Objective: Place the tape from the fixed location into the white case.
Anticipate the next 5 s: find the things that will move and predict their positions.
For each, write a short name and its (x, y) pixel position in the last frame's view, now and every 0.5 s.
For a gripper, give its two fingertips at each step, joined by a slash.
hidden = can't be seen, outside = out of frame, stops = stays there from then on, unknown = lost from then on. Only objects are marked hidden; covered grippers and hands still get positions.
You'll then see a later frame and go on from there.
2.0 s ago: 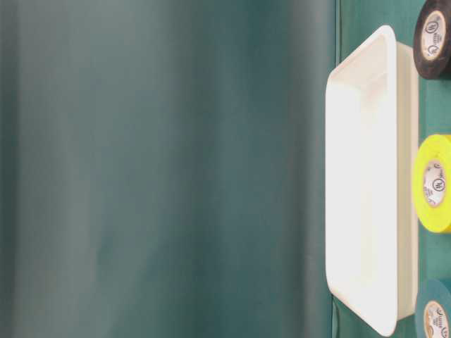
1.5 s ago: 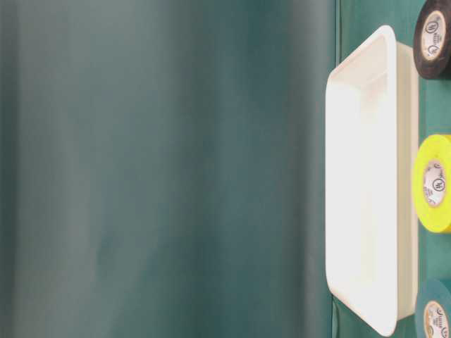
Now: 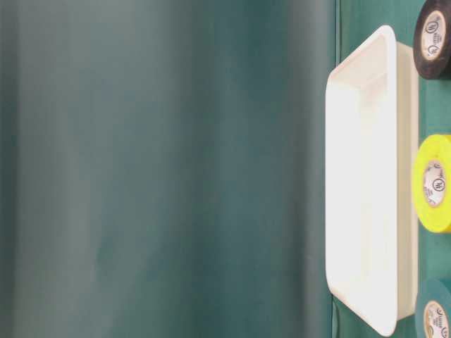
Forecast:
black robot gripper: outside outside outside (66, 311)/(99, 275) (53, 138)/(88, 137) (48, 4)/(86, 23) outside outside outside outside outside

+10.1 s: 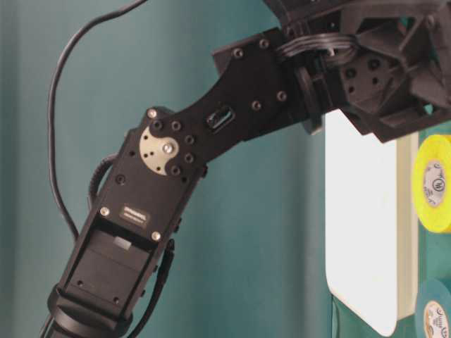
white tape roll: hidden hidden hidden (346, 23) (232, 26) (181, 29) (129, 31) (122, 40) (146, 87) (168, 146) (174, 154)
black robot gripper: outside outside outside (382, 1)/(363, 18) (256, 8)/(250, 28) (197, 11)/(201, 31) (138, 15)/(152, 35) (130, 22)/(143, 41) (155, 70)/(162, 84) (177, 133)/(179, 140) (184, 142)/(184, 148)

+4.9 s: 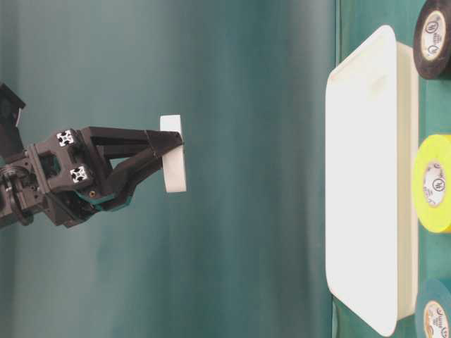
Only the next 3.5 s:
white tape roll: (173, 154) (178, 156) (262, 177) (337, 201) (364, 197) (364, 196) (368, 196) (372, 197)
black robot gripper: (183, 142)/(183, 148) (188, 144)/(188, 150) (276, 165)/(271, 168) (355, 190)/(344, 191) (384, 186)/(371, 187) (384, 185)/(371, 185) (366, 186)/(353, 185) (347, 188)/(334, 186)

